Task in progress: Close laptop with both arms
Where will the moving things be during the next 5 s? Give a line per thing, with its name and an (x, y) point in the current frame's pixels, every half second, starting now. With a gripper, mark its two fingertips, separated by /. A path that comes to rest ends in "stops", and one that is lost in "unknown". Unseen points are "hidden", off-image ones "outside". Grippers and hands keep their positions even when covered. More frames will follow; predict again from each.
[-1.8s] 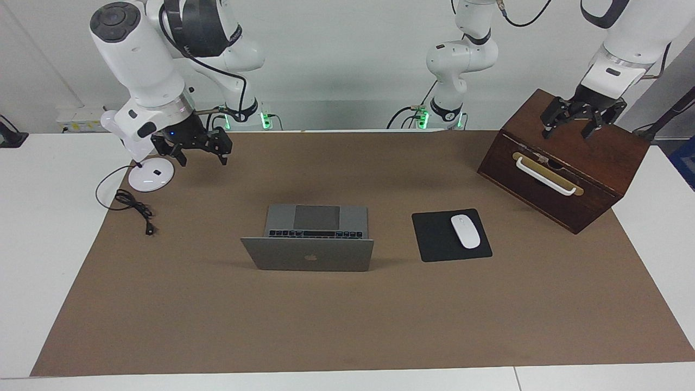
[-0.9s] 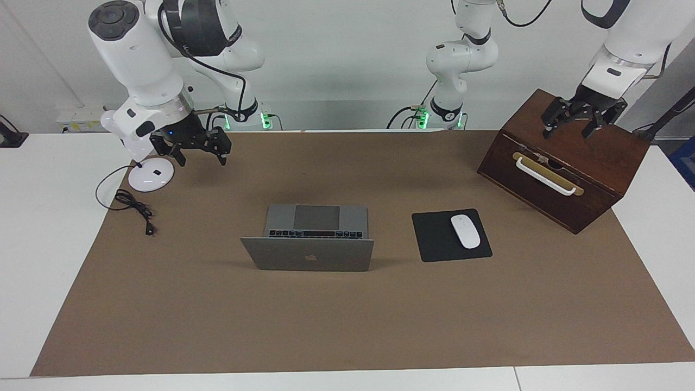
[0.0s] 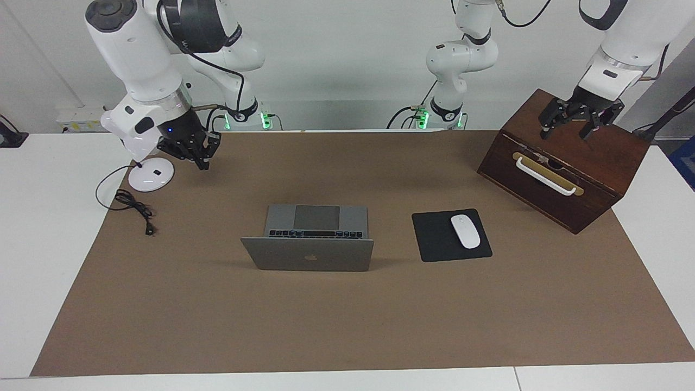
robot's left gripper: (546, 136)/(582, 135) (536, 137)/(573, 137) (546, 142)/(563, 141) (562, 149)/(563, 149) (540, 176)/(540, 176) (470, 180)/(470, 180) (415, 180)/(415, 180) (374, 194)/(374, 194) (370, 203)/(370, 203) (370, 219)/(371, 219) (367, 226)/(367, 226)
robot's right gripper: (202, 168)/(208, 167) (203, 174)/(203, 173) (208, 194)/(208, 194) (210, 221)/(211, 221) (218, 243)/(219, 243) (237, 268)/(237, 267) (262, 274)/(262, 274) (273, 279)/(274, 279) (276, 279)/(277, 278) stops

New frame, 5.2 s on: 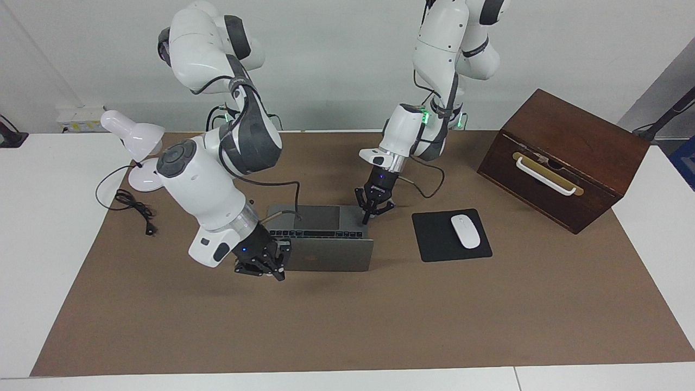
robot's right gripper: (281, 278)/(281, 278) (281, 278)/(281, 278) (288, 274)/(288, 274) (300, 262)/(301, 262) (301, 253)/(301, 253) (299, 245)/(300, 245) (296, 239)/(297, 239) (294, 235)/(295, 235) stops

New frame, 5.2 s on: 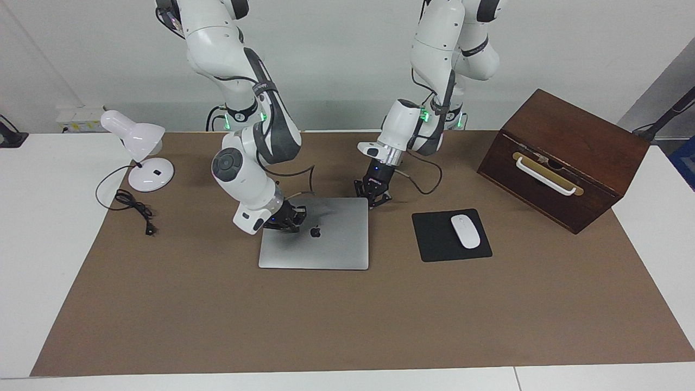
robot's left gripper: (362, 217)/(362, 217) (362, 217)/(362, 217) (362, 217)/(362, 217) (363, 216)/(363, 217) (378, 212)/(378, 212) (390, 195)/(391, 195) (409, 173)/(409, 173) (427, 151)/(427, 151) (439, 134)/(458, 141) (469, 118)/(500, 126) (507, 116)/(540, 119)
robot's right gripper: (296, 230)/(297, 230) (297, 229)/(297, 229) (296, 224)/(296, 224) (294, 215)/(294, 215) (293, 201)/(294, 201) (263, 183)/(290, 177) (241, 165)/(278, 157) (218, 144)/(257, 138) (194, 152)/(233, 149) (194, 155)/(233, 151) (183, 156)/(221, 153)

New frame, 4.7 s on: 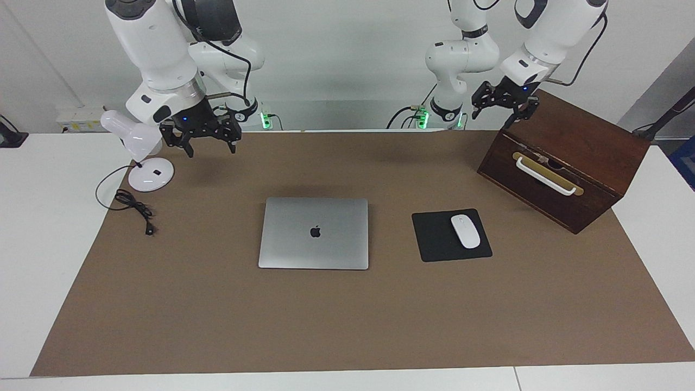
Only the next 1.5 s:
robot's left gripper: (484, 117)/(514, 124) (517, 115)/(551, 117) (537, 122)/(572, 124) (533, 137)/(567, 137)
robot's right gripper: (193, 155)/(231, 151) (175, 157)/(214, 155) (153, 159)/(192, 158) (141, 161)/(181, 160)

